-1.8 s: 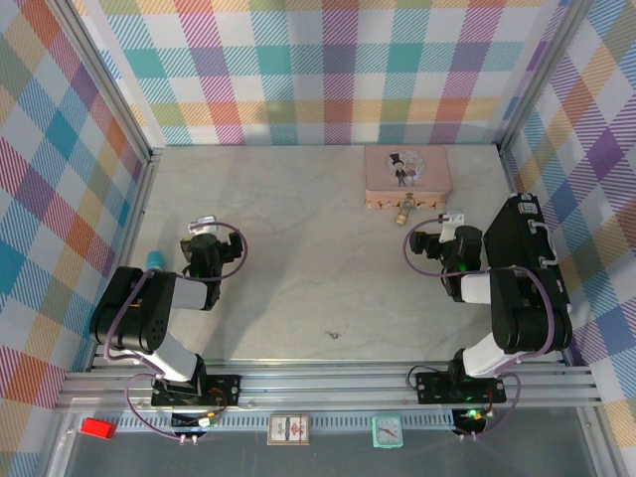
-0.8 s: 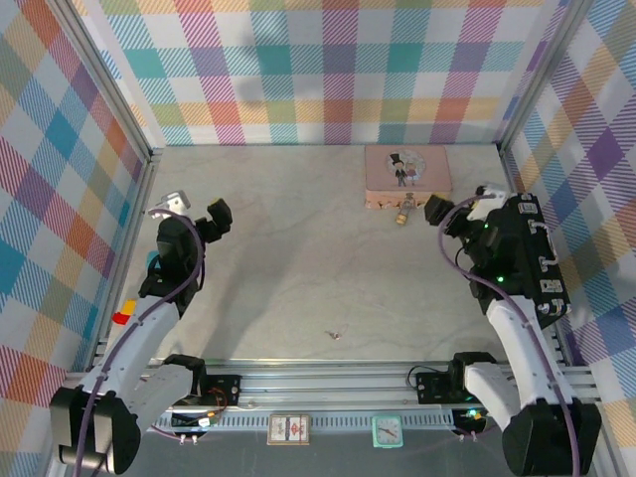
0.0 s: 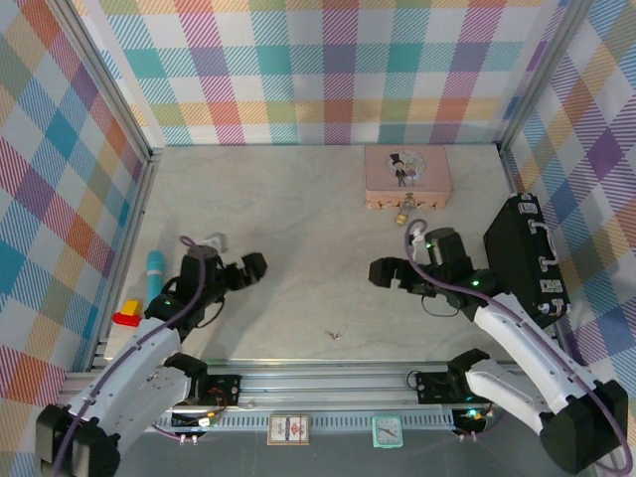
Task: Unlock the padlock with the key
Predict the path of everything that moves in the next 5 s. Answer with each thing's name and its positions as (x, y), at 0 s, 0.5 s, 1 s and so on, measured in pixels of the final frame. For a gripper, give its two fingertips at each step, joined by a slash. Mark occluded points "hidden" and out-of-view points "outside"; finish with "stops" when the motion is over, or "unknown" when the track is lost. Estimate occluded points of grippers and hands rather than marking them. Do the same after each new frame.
small metal key: (333, 335) (333, 335) hidden hidden hidden hidden hidden (327, 294) (316, 282) (304, 269) (302, 266)
robot's left gripper: (231, 269)/(260, 259) (252, 277)/(283, 280) (251, 272)/(282, 276) (251, 272)/(282, 276) (251, 272)/(281, 276) (251, 272)/(281, 276) (251, 273)/(282, 277) (262, 273)/(289, 277) (284, 267)/(297, 263) (293, 263)/(300, 260) (296, 261)/(299, 259)
robot's right gripper: (371, 272)/(399, 277) (345, 327)/(368, 327) (328, 338)/(343, 337) (331, 337)/(343, 335) (333, 338)/(341, 337) (336, 337)/(338, 336) (334, 328)/(334, 327) (333, 299)/(334, 299) (315, 275)/(316, 275) (308, 271)/(309, 271) (307, 272)/(307, 272)

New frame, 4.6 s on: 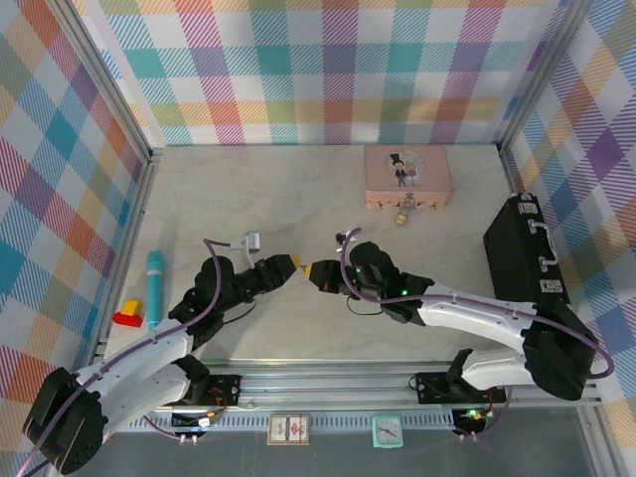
small metal key: (302, 266) (302, 266) (302, 266) (301, 263) (303, 256) hidden hidden (311, 255) (313, 252) (314, 255) (359, 248)
robot's left gripper: (294, 262)/(299, 259) (297, 261)/(299, 260) (298, 261)/(298, 261) (298, 256)/(298, 256) (301, 251)/(301, 251) (305, 250)/(305, 250) (309, 251)/(309, 251) (309, 249)/(310, 249) (310, 247)/(310, 247) (308, 252)/(310, 249) (289, 235)/(310, 231)
robot's right gripper: (307, 271)/(308, 271) (307, 272)/(307, 272) (307, 272)/(307, 272) (303, 264)/(311, 267) (308, 257)/(316, 260) (309, 257)/(316, 259) (310, 259)/(314, 259) (313, 258)/(316, 258) (316, 257)/(317, 257) (318, 259)/(318, 259) (364, 249)/(365, 249)

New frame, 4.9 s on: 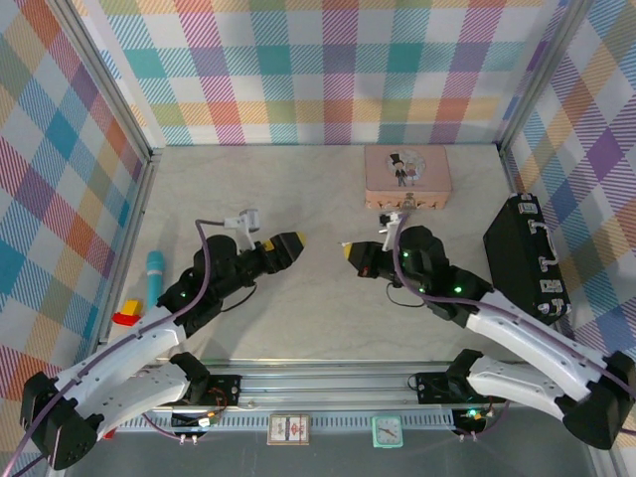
small metal key: (345, 244) (414, 262) (447, 268) (451, 271) (446, 273) (440, 273) (425, 273) (395, 274) (367, 280) (347, 280) (340, 276)
brass padlock: (402, 217) (402, 217) (402, 217) hidden hidden hidden hidden hidden hidden (321, 257) (324, 259)
pink case with cartoon couple: (407, 177) (407, 177) (407, 177) (407, 177) (403, 178) (398, 180) (366, 182) (312, 197) (288, 208) (290, 214) (297, 216)
robot's left gripper: (285, 242)/(303, 237) (334, 226)/(357, 225) (387, 223)/(407, 226) (388, 215)/(407, 217) (395, 212)/(407, 212) (403, 213)/(406, 213) (364, 218)/(367, 218) (312, 233)/(315, 231) (302, 250)/(305, 247) (311, 253)/(313, 250) (324, 257)/(325, 255)
robot's right gripper: (347, 248)/(348, 248) (420, 267)/(420, 267) (452, 273)/(453, 273) (453, 277)/(454, 277) (449, 278)/(450, 279) (445, 279)/(446, 279) (427, 278)/(428, 278) (400, 278)/(400, 278) (371, 286)/(372, 286) (352, 285)/(352, 286) (343, 282)/(343, 282)

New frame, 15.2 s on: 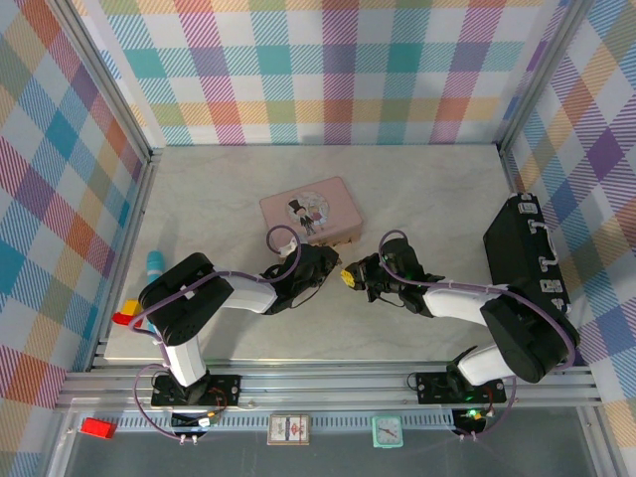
robot's right gripper: (343, 273)/(343, 274) (342, 272)/(342, 273) (342, 272)/(342, 273) (343, 271)/(343, 271) (341, 271)/(341, 272) (341, 269)/(341, 270) (340, 270)/(341, 271) (338, 269)/(338, 270) (337, 266)/(340, 272) (350, 242)/(360, 257) (350, 245)/(369, 245)

